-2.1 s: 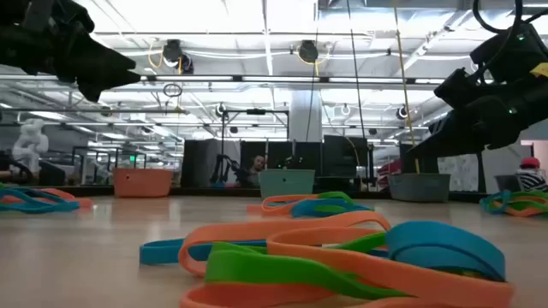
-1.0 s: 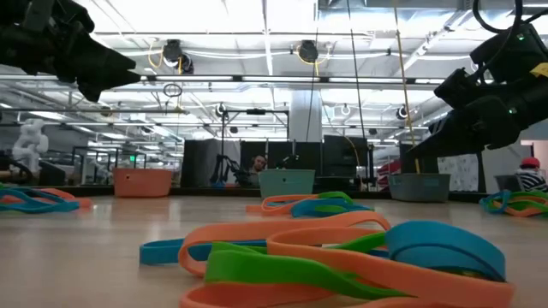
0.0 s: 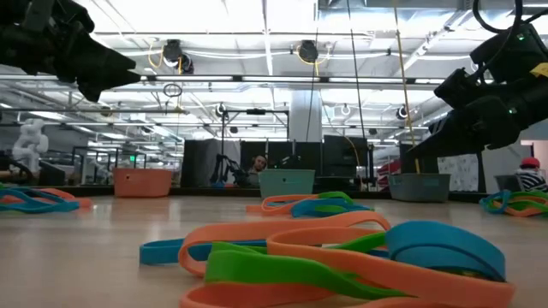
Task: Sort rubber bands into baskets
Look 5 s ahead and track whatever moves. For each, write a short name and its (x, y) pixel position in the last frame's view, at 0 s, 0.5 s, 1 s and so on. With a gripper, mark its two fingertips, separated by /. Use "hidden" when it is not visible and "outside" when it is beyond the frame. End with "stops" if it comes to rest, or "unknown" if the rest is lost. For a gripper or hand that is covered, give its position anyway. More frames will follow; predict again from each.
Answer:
robot's left gripper: (141, 79)/(135, 67) (141, 79)/(135, 67) (141, 79)/(135, 67) (141, 79)/(135, 66) (144, 70)/(139, 56) (157, 62)/(149, 47) (140, 98)/(127, 84) (88, 150)/(66, 140) (81, 197)/(58, 198) (73, 211)/(50, 215) (66, 215)/(64, 215)
robot's right gripper: (406, 156)/(406, 156) (406, 156)/(406, 156) (406, 156)/(406, 156) (406, 156)/(406, 156) (394, 130)/(394, 130) (352, 67)/(352, 67) (334, 43)/(333, 43) (312, 46)/(309, 55) (318, 36)/(311, 48) (319, 33)/(312, 45) (324, 57)/(317, 67)

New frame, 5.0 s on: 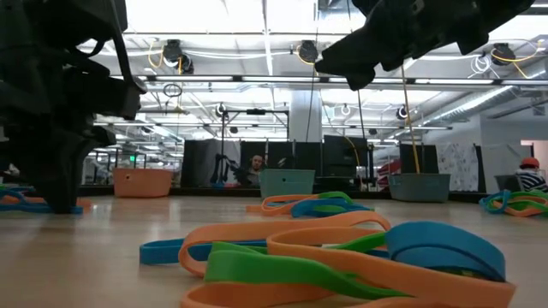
blue rubber band: (45, 205) (81, 179) (155, 163) (229, 147) (275, 143) (281, 159) hidden hidden hidden hidden hidden
robot's left gripper: (66, 215)/(64, 215) (113, 169)/(112, 169) (217, 99)/(217, 99) (262, 120)/(262, 120) (295, 137)/(295, 137) (293, 148)/(295, 147) (287, 156)/(294, 151) (277, 137)/(282, 130) (242, 144)/(241, 139) (273, 167)/(269, 168) (279, 206)/(273, 208)
robot's right gripper: (324, 57)/(317, 67) (326, 66)/(319, 75) (320, 75)/(316, 82) (314, 91)/(313, 96) (316, 109)/(318, 111) (319, 113)/(321, 116) (318, 113)/(320, 115) (318, 112)/(320, 114) (325, 106)/(322, 111) (338, 102)/(334, 110) (344, 106)/(340, 114)

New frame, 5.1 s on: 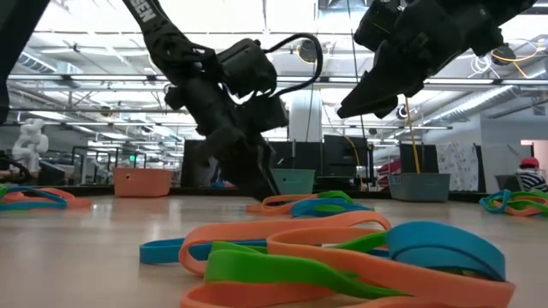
blue rubber band: (283, 204) (278, 178) (272, 152) (276, 153) (278, 154) (278, 155) hidden hidden hidden hidden hidden
robot's left gripper: (281, 207)/(275, 209) (274, 203)/(274, 203) (268, 138)/(268, 138) (276, 121)/(276, 121) (276, 146)/(276, 146) (277, 144)/(278, 144) (275, 146)/(279, 145) (282, 130)/(286, 125) (270, 80)/(265, 62) (85, 67)/(45, 23) outside
robot's right gripper: (344, 106)/(340, 114) (341, 109)/(338, 115) (325, 93)/(322, 98) (319, 95)/(320, 97) (319, 110)/(323, 111) (320, 142)/(325, 144) (311, 128)/(316, 131) (319, 136)/(323, 139) (373, 87)/(366, 100) (416, 6)/(393, 33) (394, 14)/(370, 41)

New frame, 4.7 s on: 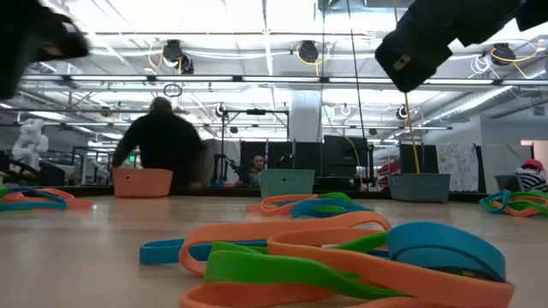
blue rubber band: hidden hidden hidden hidden hidden hidden (190, 143) (242, 118) (281, 122) (284, 147) (283, 154)
robot's left gripper: outside outside outside outside outside outside (118, 127)/(118, 127) (254, 101)/(254, 101) (282, 118)/(282, 118) (288, 140)/(288, 140) (286, 141)/(288, 140)
robot's right gripper: (412, 17)/(388, 44) outside/(359, 23) (394, 7)/(369, 35) (363, 31)/(344, 53) (365, 39)/(345, 60) (368, 47)/(348, 67) (373, 64)/(353, 81) (328, 96)/(322, 102) (327, 98)/(326, 100) (332, 108)/(335, 105) (331, 112)/(335, 110)

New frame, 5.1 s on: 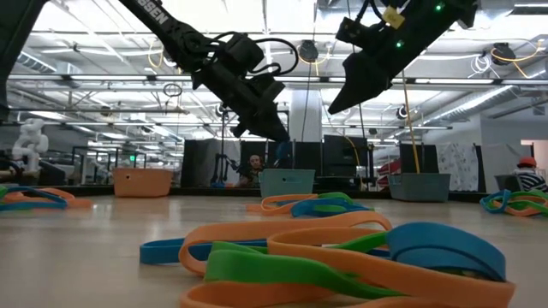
blue rubber band: (496, 202) (496, 202) (496, 202) (496, 202) (496, 202) (496, 202) (497, 202) (498, 203) (498, 202) (484, 196) (470, 191)
green rubber band: (517, 205) (517, 205) (517, 205) (517, 205) (517, 205) (517, 205) (518, 205) (519, 205) (518, 205) (505, 204) (491, 203)
orange rubber band: (524, 207) (524, 207) (524, 207) (524, 207) (524, 207) (524, 207) (524, 207) (524, 207) (523, 207) (514, 207) (504, 207)
robot's left gripper: (286, 142)/(288, 140) (279, 144)/(285, 139) (204, 105)/(199, 91) (106, 93)/(90, 82) (218, 65)/(212, 56) (275, 52)/(271, 39) (271, 73)/(267, 64) (271, 73)/(267, 63) (269, 78)/(265, 68) (269, 78)/(265, 68) (267, 83)/(262, 74)
robot's right gripper: (331, 112)/(334, 110) (329, 112)/(332, 110) (314, 94)/(315, 97) (324, 97)/(323, 101) (430, 148)/(428, 148) (488, 174)/(491, 171) (493, 196)/(499, 192) (502, 195)/(509, 191) (509, 201)/(511, 199) (470, 179)/(470, 179) (478, 174)/(478, 174)

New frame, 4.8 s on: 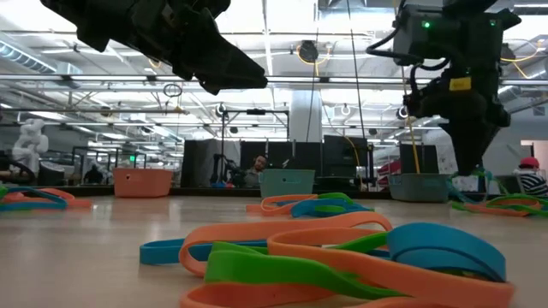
blue rubber band: (470, 187) (469, 199) (466, 201) (462, 198) (457, 194) (402, 160) (370, 90) (360, 91) (355, 92) (349, 94) (343, 96)
robot's left gripper: (267, 83)/(262, 74) (266, 84)/(262, 74) (266, 84)/(262, 74) (266, 84)/(262, 74) (266, 84)/(262, 74) (285, 99)/(283, 89) (315, 92)/(315, 70) (332, 90)/(333, 67) (332, 88)/(333, 66) (331, 92)/(333, 71) (331, 92)/(333, 72)
robot's right gripper: (468, 174)/(468, 174) (484, 174)/(487, 173) (480, 191)/(487, 189) (467, 206)/(473, 205) (458, 193)/(458, 193) (391, 137)/(391, 137) (357, 74)/(357, 74) (350, 75)/(350, 75) (342, 78)/(342, 78) (341, 80)/(341, 80) (334, 81)/(334, 81)

